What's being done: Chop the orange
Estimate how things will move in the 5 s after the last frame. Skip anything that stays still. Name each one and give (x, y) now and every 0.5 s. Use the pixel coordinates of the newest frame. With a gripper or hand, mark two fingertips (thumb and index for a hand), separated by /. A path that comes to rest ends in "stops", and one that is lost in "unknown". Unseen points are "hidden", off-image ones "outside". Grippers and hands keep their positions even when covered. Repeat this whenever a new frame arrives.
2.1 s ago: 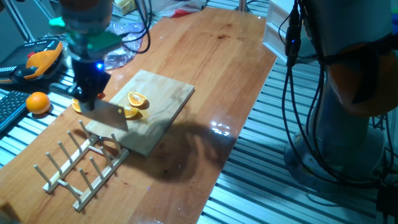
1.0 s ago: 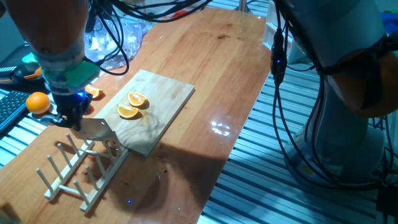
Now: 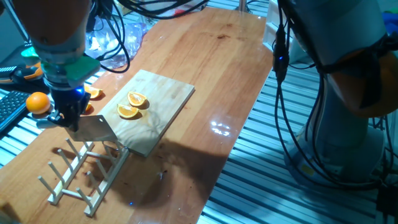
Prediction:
steel cleaver: (81, 128) (81, 128) (83, 129) (85, 132) (84, 132) (85, 133) (90, 137) (92, 140) (92, 143) stops
gripper: (72, 128)/(73, 127) (73, 128)/(73, 128) (76, 132)/(76, 132) (78, 135)/(78, 134) (76, 133)/(77, 133) (75, 133)/(76, 133) (80, 137)/(80, 136) (82, 139)/(83, 139) (82, 142)/(83, 142) stops

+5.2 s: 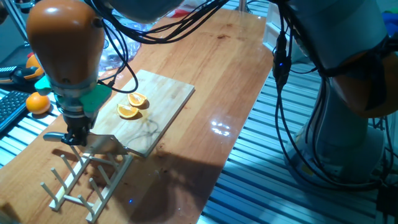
human hand: outside outside outside outside outside (24, 157)/(29, 174) (46, 177)/(50, 184) outside (7, 101)/(7, 106) outside outside
gripper: (81, 143)/(83, 141) (81, 143)/(83, 141) (80, 142)/(82, 140) (78, 127)/(80, 125) (84, 106)/(84, 106) (92, 94)/(92, 94) (100, 90)/(100, 90) (98, 93)/(98, 93) (97, 95)/(97, 95) (94, 96)/(94, 96) (93, 96)/(93, 96)

